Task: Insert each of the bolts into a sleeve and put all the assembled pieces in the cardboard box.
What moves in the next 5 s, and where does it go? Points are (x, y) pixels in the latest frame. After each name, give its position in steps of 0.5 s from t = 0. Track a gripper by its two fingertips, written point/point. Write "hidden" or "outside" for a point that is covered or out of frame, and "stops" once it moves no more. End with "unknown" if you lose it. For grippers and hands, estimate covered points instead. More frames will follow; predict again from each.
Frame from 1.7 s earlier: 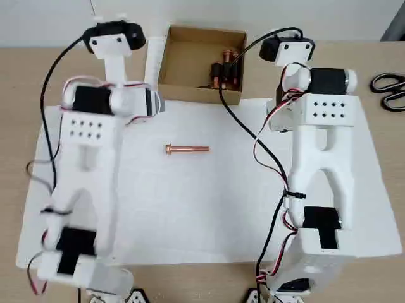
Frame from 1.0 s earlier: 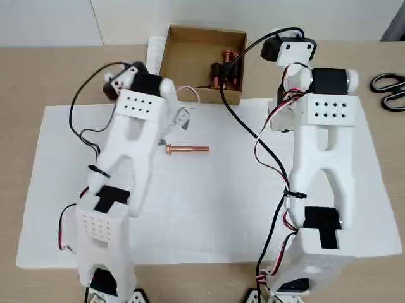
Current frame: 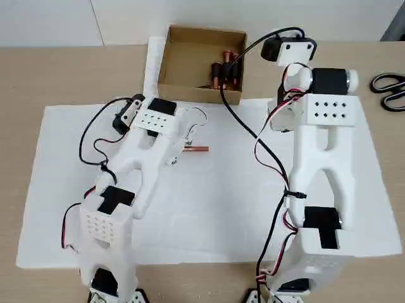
copper bolt: (187, 149) (185, 156) (180, 161) (166, 159) (164, 164) (164, 156) (164, 147) (164, 134) (165, 114) (167, 94) (174, 110)
black sleeve: hidden hidden hidden hidden hidden hidden hidden (285, 113) (271, 131) (256, 150) (243, 155)
left gripper: (172, 143)/(170, 164) (175, 147)/(171, 161) (174, 149)/(172, 156) (163, 146)/(172, 148) (164, 150)/(173, 153) (164, 141)/(173, 144) (163, 131)/(173, 134) (163, 120)/(173, 123) (162, 105)/(172, 107) (161, 90)/(172, 92) (168, 104)/(180, 105)
right gripper: (277, 115)/(290, 115) (277, 115)/(290, 115) (277, 115)/(290, 115) (277, 115)/(290, 115) (277, 115)/(291, 115) (279, 115)/(294, 113) (280, 115)/(298, 111) (275, 121)/(294, 117) (262, 136)/(279, 133) (248, 151)/(264, 149) (235, 157)/(251, 154)

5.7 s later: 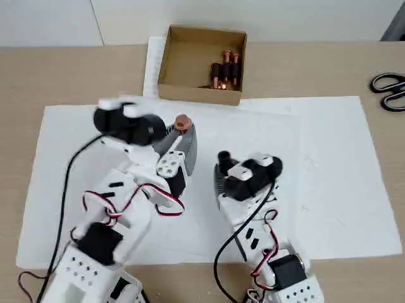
copper bolt: (184, 132) (186, 139) (189, 141) (189, 143) (189, 143) (188, 143) (189, 148) (187, 150) (186, 153) (188, 154) (199, 157)
black sleeve: (225, 162) (218, 166) (210, 171) (207, 173) (205, 174) (204, 175) (204, 175) (203, 176) (202, 176) (202, 176) (204, 173)
left gripper: (178, 124)/(191, 124) (181, 131)/(195, 132) (183, 132)/(197, 133) (184, 134)/(198, 136) (184, 134)/(198, 136) (182, 135)/(197, 135) (183, 140)/(198, 141) (181, 143)/(196, 143) (180, 145)/(195, 146) (181, 147)/(196, 147) (192, 152)/(206, 154)
right gripper: (217, 166)/(232, 161) (210, 170)/(225, 164) (202, 175)/(216, 169) (199, 177)/(213, 169) (197, 179)/(211, 170) (196, 181)/(210, 172) (196, 181)/(210, 172) (196, 181)/(209, 172) (195, 181)/(208, 172) (195, 181)/(209, 171) (197, 179)/(211, 169)

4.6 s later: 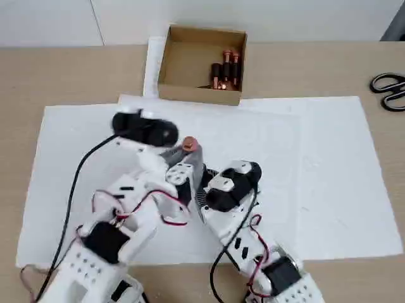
copper bolt: (190, 153) (201, 158) (201, 162) (201, 164) (215, 162) (235, 158) hidden hidden hidden hidden hidden
black sleeve: (204, 175) (204, 173) (204, 172) (203, 172) (217, 169) (237, 164) hidden hidden hidden hidden hidden
left gripper: (184, 146)/(199, 146) (194, 153)/(208, 155) (194, 159)/(216, 169) (184, 156)/(216, 168) (142, 146)/(182, 150) (101, 146)/(140, 147) (101, 146)/(141, 147) (101, 147)/(141, 148) (102, 150)/(142, 152) (103, 151)/(142, 152) (91, 138)/(135, 139)
right gripper: (196, 181)/(210, 170) (197, 178)/(211, 169) (197, 177)/(211, 168) (197, 177)/(211, 168) (209, 173)/(224, 166) (227, 135)/(242, 129) (221, 68)/(234, 64) (204, 58)/(216, 54) (198, 66)/(208, 62) (195, 67)/(212, 58) (194, 33)/(216, 24)

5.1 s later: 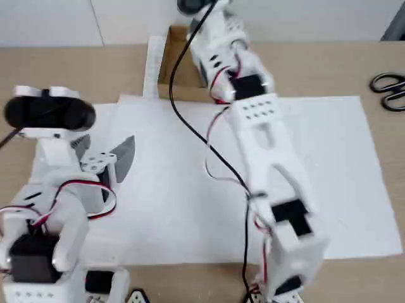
left gripper: (89, 135)/(134, 136) (87, 144)/(132, 145) (97, 155)/(139, 154) (106, 166)/(144, 164) (114, 176)/(148, 175) (118, 181)/(150, 180) stops
right gripper: (194, 25)/(217, 16) (259, 117)/(294, 104) (264, 150)/(297, 142) (268, 178)/(299, 174) (268, 182)/(297, 180) stops

